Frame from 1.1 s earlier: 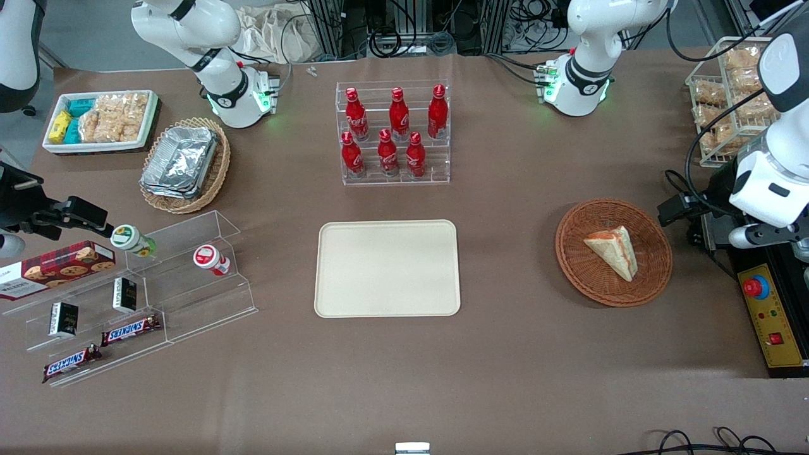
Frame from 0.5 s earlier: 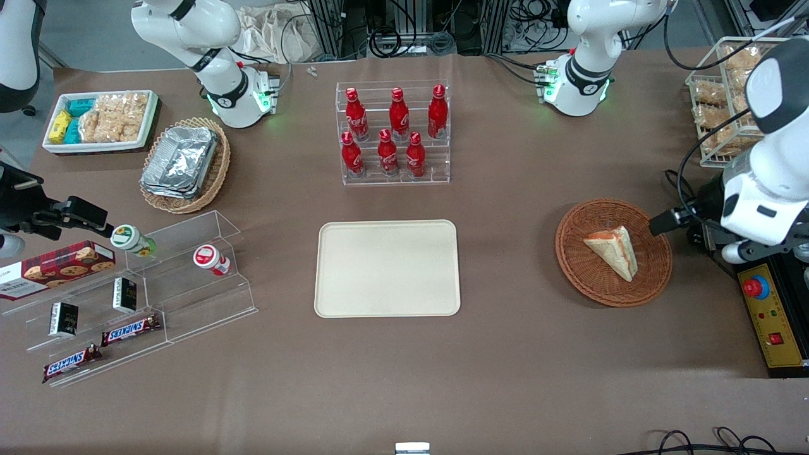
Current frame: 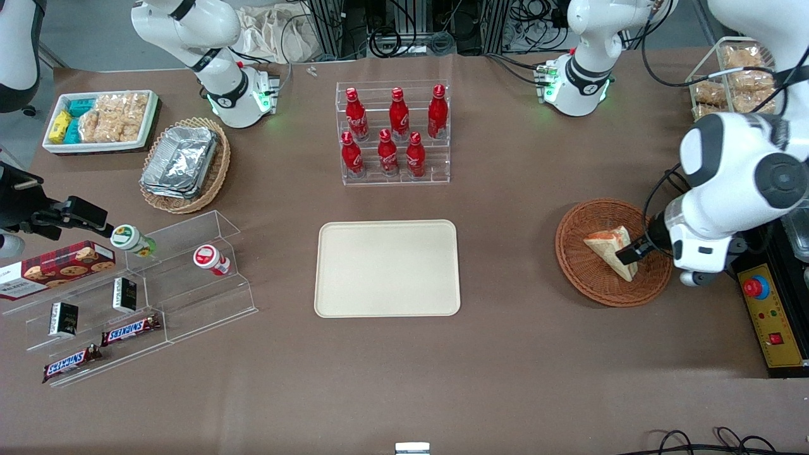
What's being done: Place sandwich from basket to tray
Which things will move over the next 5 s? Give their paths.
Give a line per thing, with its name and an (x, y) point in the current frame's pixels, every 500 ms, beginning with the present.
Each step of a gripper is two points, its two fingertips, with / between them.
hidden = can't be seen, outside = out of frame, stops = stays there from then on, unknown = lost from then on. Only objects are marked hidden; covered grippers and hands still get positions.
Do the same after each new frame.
triangular sandwich: (613, 250) (613, 250) (613, 250) (613, 250) (614, 250) (627, 241) (586, 231) (554, 224) hidden hidden hidden
gripper: (621, 258)/(650, 234) (618, 250)/(642, 228) (617, 257)/(638, 234) (609, 259)/(628, 236) (609, 255)/(619, 242) (626, 240)/(631, 235) (674, 212)/(683, 208) (522, 228)/(530, 226) (439, 267)/(446, 266) (433, 274)/(439, 273) (419, 268)/(438, 266)

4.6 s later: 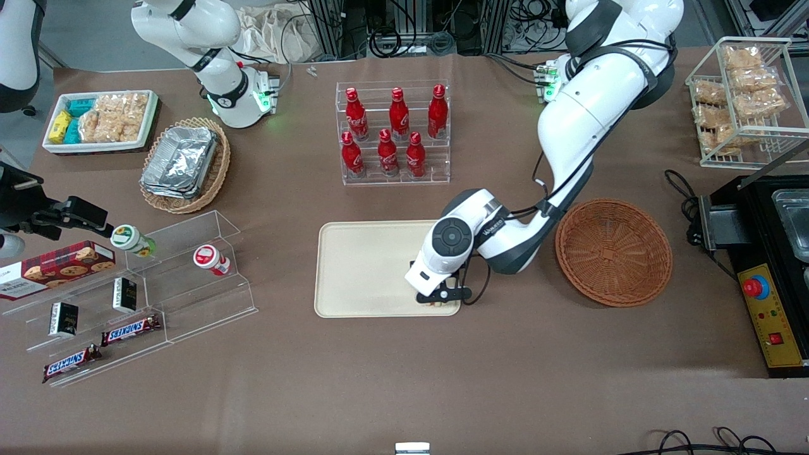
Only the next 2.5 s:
gripper: (430, 271)/(437, 271) (418, 269)/(441, 267) (433, 283)/(470, 277) (491, 275)/(531, 263) (574, 241)/(618, 228) (697, 239)/(743, 227)

